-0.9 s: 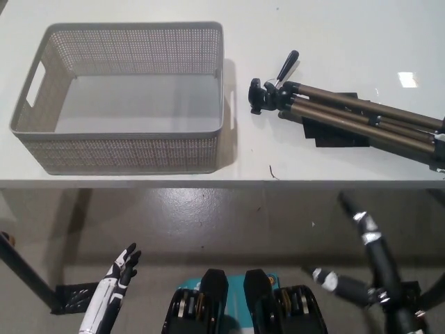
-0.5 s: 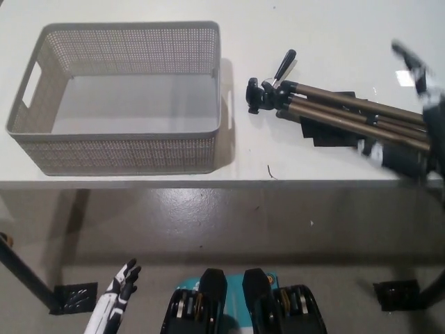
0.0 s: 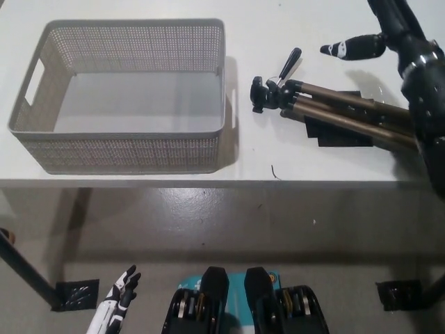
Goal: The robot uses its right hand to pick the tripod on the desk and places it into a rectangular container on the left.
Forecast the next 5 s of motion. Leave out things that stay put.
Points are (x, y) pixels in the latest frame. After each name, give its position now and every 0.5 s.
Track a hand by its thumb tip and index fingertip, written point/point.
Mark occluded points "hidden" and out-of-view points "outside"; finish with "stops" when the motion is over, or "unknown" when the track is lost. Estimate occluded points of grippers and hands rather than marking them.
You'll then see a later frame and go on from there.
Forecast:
bronze and black folded tripod: (363, 120) (363, 120) (363, 120) (363, 120) (364, 122) (367, 119) (383, 101) (388, 64) (362, 36) (308, 29) (232, 13)
left robot hand: (135, 294)/(134, 266) (136, 287)/(136, 260) (134, 286)/(133, 259) (131, 284)/(129, 257) (126, 280)/(124, 252) (128, 274)/(126, 247) (127, 264)/(126, 238) (126, 262)/(125, 235) (126, 264)/(125, 237) (133, 280)/(133, 253) (144, 284)/(144, 257)
right robot hand: (321, 49)/(351, 0) (307, 75)/(313, 6) (315, 90)/(314, 29) (330, 132)/(330, 79) (339, 145)/(339, 90) (328, 131)/(348, 93) (346, 103)/(368, 70) (358, 49)/(388, 20) (355, 0)/(382, 0) (282, 0)/(306, 0) (176, 19)/(176, 0)

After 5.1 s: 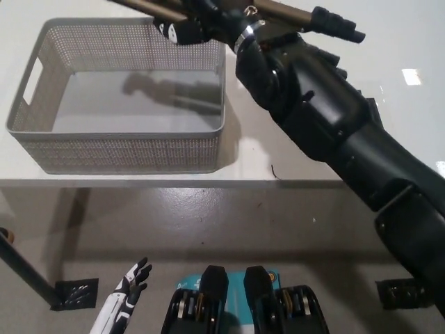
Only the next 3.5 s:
bronze and black folded tripod: (217, 10) (207, 41) (184, 80) (173, 97) stops
left robot hand: (146, 285)/(146, 258) (151, 286)/(152, 259) (157, 282)/(159, 256) (161, 283)/(163, 257) (161, 286)/(164, 260) (159, 290)/(162, 264) (159, 274)/(158, 248) (159, 256)/(155, 230)
right robot hand: (154, 23)/(149, 0) (159, 65)/(143, 21) (127, 61)/(112, 9) (106, 10)/(111, 0) outside outside (369, 179)/(423, 105) (337, 266)/(389, 195)

